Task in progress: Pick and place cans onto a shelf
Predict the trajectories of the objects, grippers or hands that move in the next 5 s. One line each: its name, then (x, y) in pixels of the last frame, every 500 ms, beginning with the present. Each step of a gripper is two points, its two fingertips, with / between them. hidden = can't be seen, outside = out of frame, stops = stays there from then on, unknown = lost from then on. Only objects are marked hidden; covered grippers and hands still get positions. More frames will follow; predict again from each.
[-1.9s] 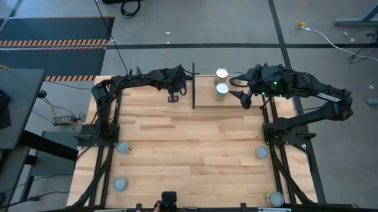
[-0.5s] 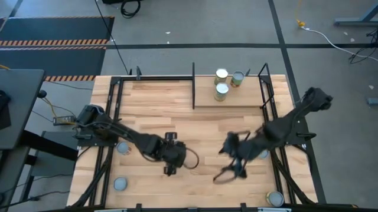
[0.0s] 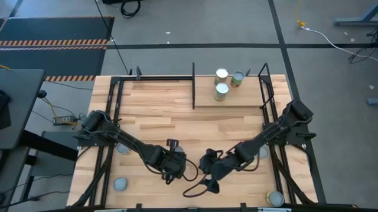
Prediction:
red-label can: (177, 151) (177, 151) (177, 151) (177, 151) (193, 135) (219, 107) (236, 94) stops
robot's left gripper: (177, 158)/(177, 159) (169, 151)/(168, 162) (148, 131)/(151, 141) (150, 129)/(154, 138) (154, 116)/(157, 125) (138, 83)/(144, 91) (135, 64)/(143, 71) (150, 49)/(157, 56) (145, 23)/(155, 30) (153, 20)/(160, 29) (173, 45)/(177, 54)
robot's right gripper: (199, 183)/(199, 168) (188, 173)/(188, 157) (176, 161)/(175, 146) (176, 160)/(175, 146) (178, 154)/(177, 143) (217, 113)/(218, 101) (234, 97)/(242, 91) (235, 91)/(244, 88) (233, 89)/(244, 84) (231, 89)/(239, 81) (252, 143)/(261, 135)

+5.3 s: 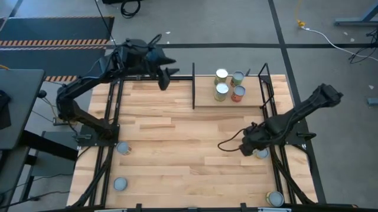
short green-label can: (262, 153) (262, 154) hidden hidden hidden (251, 81) (251, 80) (250, 83) stops
robot's left gripper: (176, 62)/(179, 70) (179, 85)/(181, 93) (170, 101)/(170, 110) (168, 105)/(168, 115) (168, 98)/(169, 109) (170, 97)/(172, 108) (171, 98)/(172, 108) (170, 101)/(171, 111) (165, 102)/(166, 113) (157, 105)/(157, 116) (155, 111)/(154, 122)
robot's right gripper: (247, 154)/(258, 150) (252, 156)/(258, 153) (256, 153)/(257, 153) (248, 113)/(248, 113) (249, 78)/(249, 78) (247, 80)/(247, 80) (247, 79)/(247, 79) (247, 79)/(249, 80) (250, 70)/(254, 71) (233, 87)/(236, 85) (257, 157)/(258, 157)

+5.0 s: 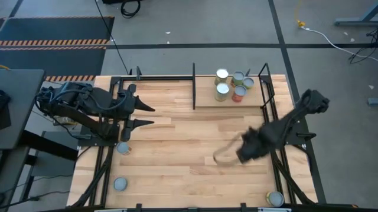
yellow-label can: (275, 198) (275, 198) (275, 198) (275, 198) (275, 198) (275, 198) (273, 197) (270, 195) (267, 192) hidden hidden
robot's left gripper: (155, 111)/(154, 122) (155, 111)/(154, 122) (154, 112)/(153, 122) (152, 112)/(152, 123) (151, 120)/(149, 131) (154, 128)/(153, 139) (156, 133)/(154, 145) (158, 134)/(156, 145) (158, 127)/(157, 139) (155, 120)/(155, 132) (145, 106)/(146, 118)
robot's right gripper: (257, 157)/(258, 157) (268, 193)/(275, 188) (272, 203)/(281, 199) (270, 202)/(278, 198) (262, 202)/(270, 199) (272, 209)/(280, 204) (272, 211)/(278, 207) (266, 206)/(272, 202) (262, 198)/(265, 196) (242, 173)/(242, 173) (207, 122)/(207, 121)

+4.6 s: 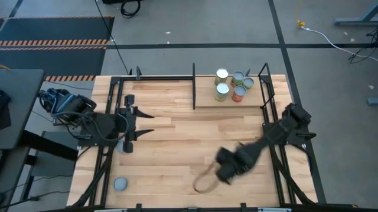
robot's left gripper: (154, 118)/(154, 129) (143, 105)/(144, 117) (141, 69)/(144, 80) (155, 40)/(160, 49) (148, 42)/(153, 51) (151, 51)/(155, 60) (151, 51)/(155, 60) (150, 56)/(155, 64) (150, 58)/(154, 66) (152, 64)/(156, 72) (155, 91)/(156, 101)
robot's right gripper: (231, 165)/(231, 165) (207, 111)/(207, 111) (212, 81)/(212, 81) (207, 85)/(207, 85) (206, 83)/(206, 82) (207, 83)/(207, 81) (202, 77)/(203, 75) (206, 74)/(206, 74) (205, 80)/(205, 80) (203, 75)/(203, 75) (206, 78)/(206, 78)

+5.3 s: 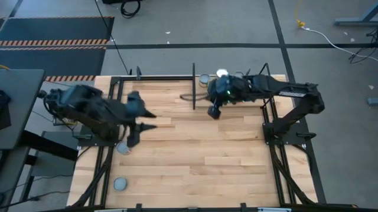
orange-label can: (124, 148) (124, 148) (124, 148) hidden hidden hidden hidden hidden (158, 147) (169, 148) (183, 150)
robot's left gripper: (156, 116)/(157, 126) (150, 139)/(153, 146) (129, 159)/(133, 166) (118, 177)/(123, 184) (119, 162)/(119, 163) (114, 150)/(115, 152) (120, 145)/(121, 147) (154, 144)/(154, 144) (168, 135)/(168, 135) (141, 148)/(141, 148) (159, 147)/(160, 154)
robot's right gripper: (205, 98)/(205, 98) (206, 117)/(206, 116) (203, 118)/(203, 117) (204, 127)/(204, 127) (199, 126)/(199, 125) (198, 130)/(198, 130) (197, 124)/(197, 124) (201, 128)/(201, 128) (206, 140)/(206, 139) (201, 142)/(201, 140) (202, 144)/(202, 142)

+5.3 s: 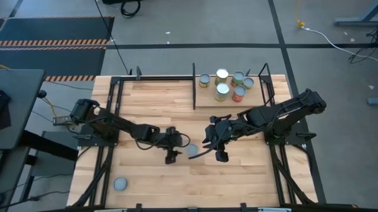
robot's left gripper: (181, 144)/(181, 153) (178, 144)/(179, 153) (174, 138)/(176, 147) (170, 141)/(172, 150) (161, 144)/(163, 152) (158, 140)/(160, 147) (157, 134)/(160, 140) (145, 113)/(148, 119) (144, 110)/(147, 116) (138, 112)/(140, 118) (131, 104)/(134, 110)
robot's right gripper: (204, 147)/(203, 143) (200, 153)/(198, 145) (203, 169)/(197, 159) (200, 174)/(195, 165) (200, 169)/(195, 160) (199, 162)/(195, 154) (199, 156)/(197, 152) (203, 145)/(203, 145) (207, 97)/(207, 97) stops

